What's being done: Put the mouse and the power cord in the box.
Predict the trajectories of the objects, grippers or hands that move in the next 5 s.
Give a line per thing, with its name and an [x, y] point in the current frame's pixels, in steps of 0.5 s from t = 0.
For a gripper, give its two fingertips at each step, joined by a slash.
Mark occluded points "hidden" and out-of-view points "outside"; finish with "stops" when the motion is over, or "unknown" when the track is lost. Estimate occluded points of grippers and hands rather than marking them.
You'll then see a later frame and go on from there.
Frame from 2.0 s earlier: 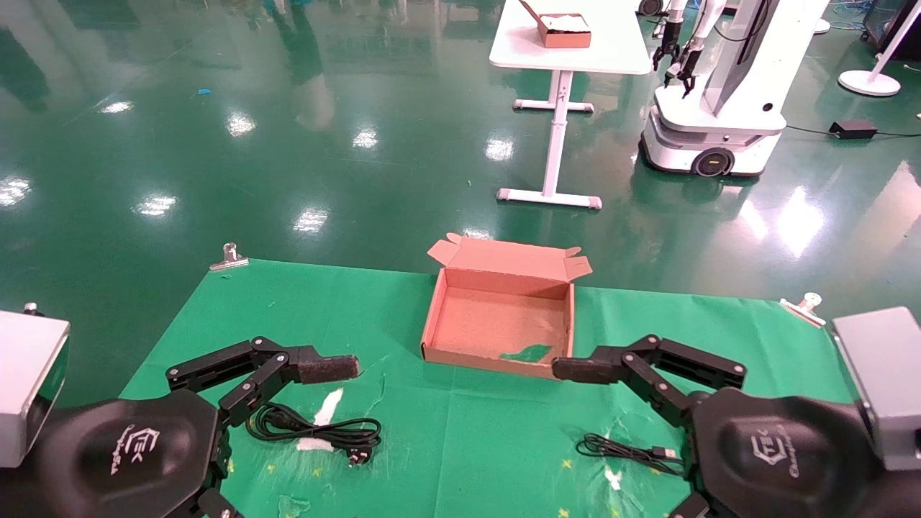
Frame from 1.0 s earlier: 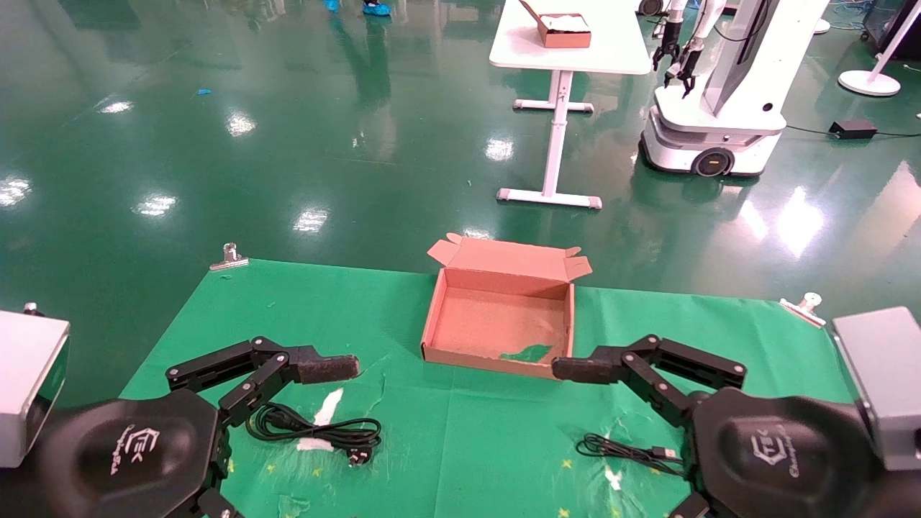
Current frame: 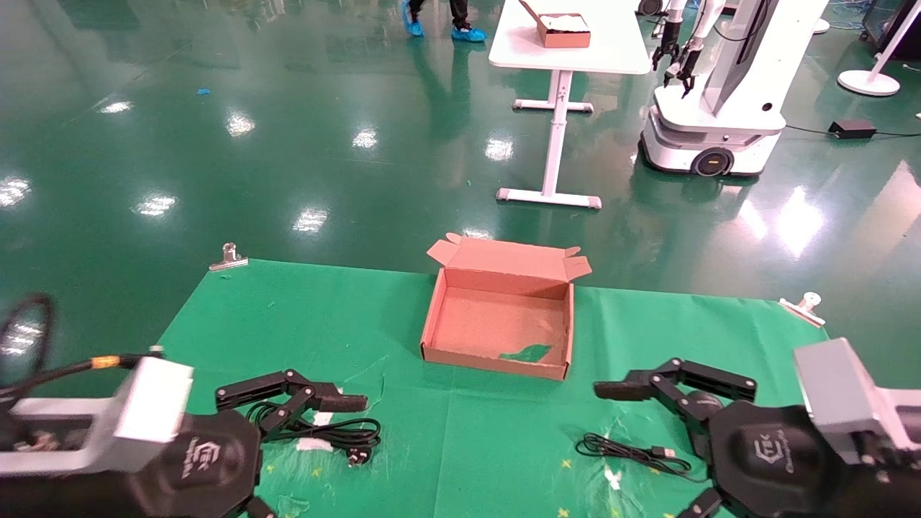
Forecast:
black bundled power cord: [317, 432] [317, 432] [317, 432] [317, 432] [317, 432] [317, 432] [319, 429] [326, 420] stops
robot's left gripper: [361, 514]/[361, 412] [352, 504]/[362, 426] [327, 447]/[338, 388] [316, 439]/[329, 385] [310, 439]/[323, 386] [308, 438]/[321, 386] [312, 432]/[322, 390] [317, 422]/[323, 401] [320, 415]/[322, 408] stops
robot's right gripper: [605, 484]/[610, 386] [677, 469]/[683, 396] [716, 491]/[714, 426] [699, 488]/[696, 427] [678, 482]/[677, 422] [675, 481]/[674, 424] [672, 474]/[671, 431] [668, 461]/[668, 443] [667, 454]/[667, 449] stops

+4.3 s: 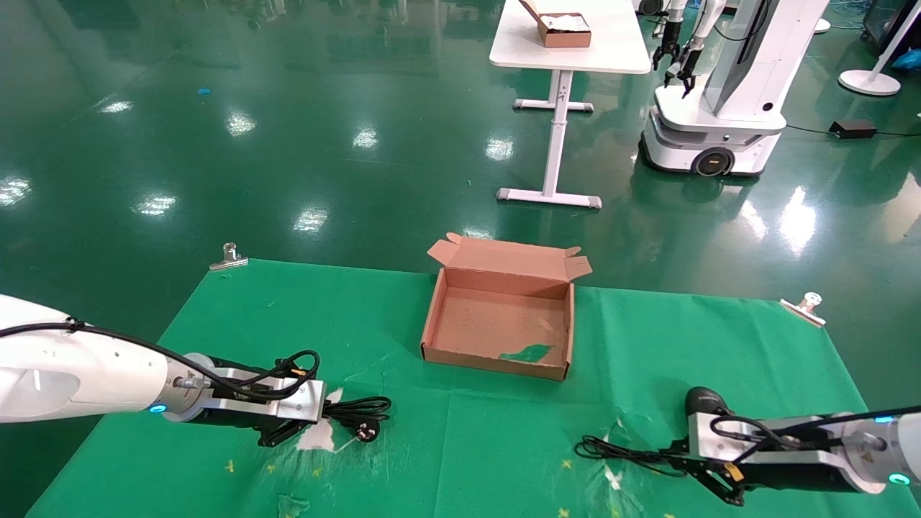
black bundled power cord: [330, 414] [330, 414] [330, 414] [330, 414] [330, 360] [363, 209] [399, 102] [397, 128] [392, 167] [416, 197] [485, 258]
black wired mouse: [708, 422] [708, 422] [708, 422] [708, 422] [709, 404] [665, 340] [550, 313] [537, 318] [543, 331] stops
robot's left gripper: [320, 415]/[322, 408] [320, 415]/[322, 408] [320, 415]/[322, 408] [321, 411]/[322, 405] [319, 358]/[321, 350] [366, 219]/[366, 211] [399, 111]/[397, 103] [389, 140]/[388, 133] [386, 175]/[385, 168] [412, 198]/[412, 191] [478, 258]/[477, 252]
robot's right gripper: [667, 453]/[667, 450] [667, 453]/[667, 450] [667, 453]/[667, 450] [667, 452]/[667, 448] [684, 388]/[684, 385] [656, 278]/[656, 275] [553, 252]/[553, 249] [536, 277]/[537, 274] [530, 301]/[531, 299] [563, 289]/[565, 280] [727, 224]/[732, 194]

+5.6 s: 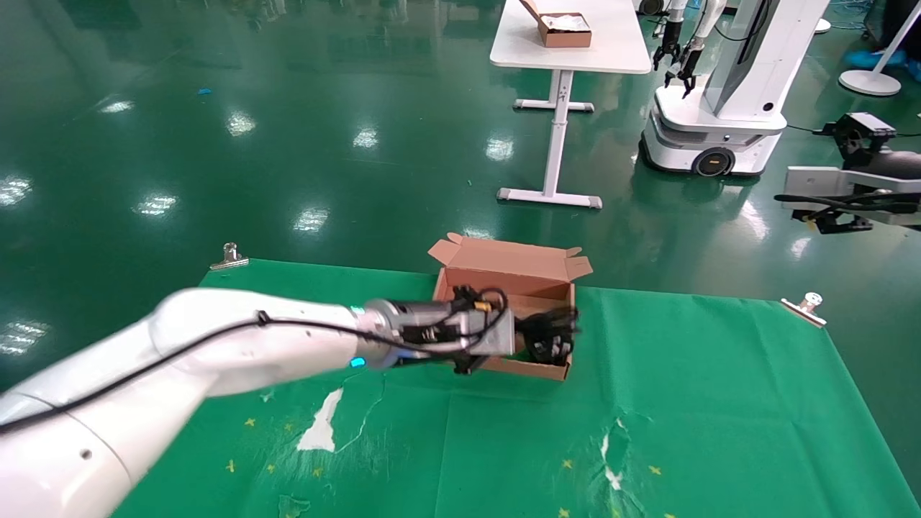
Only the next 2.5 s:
black bundled power cord: [518, 328] [511, 315] [505, 332] [501, 342] stops
robot's left gripper: [502, 323]/[502, 316] [497, 318]/[497, 311] [498, 325]/[497, 312] [504, 361]/[496, 328] [493, 381]/[472, 326] [448, 403]/[425, 328]
robot's right gripper: [812, 192]/[825, 136] [814, 194]/[828, 134] [802, 196]/[818, 136] [721, 208]/[750, 151] [647, 225]/[685, 169] [592, 276]/[627, 211]

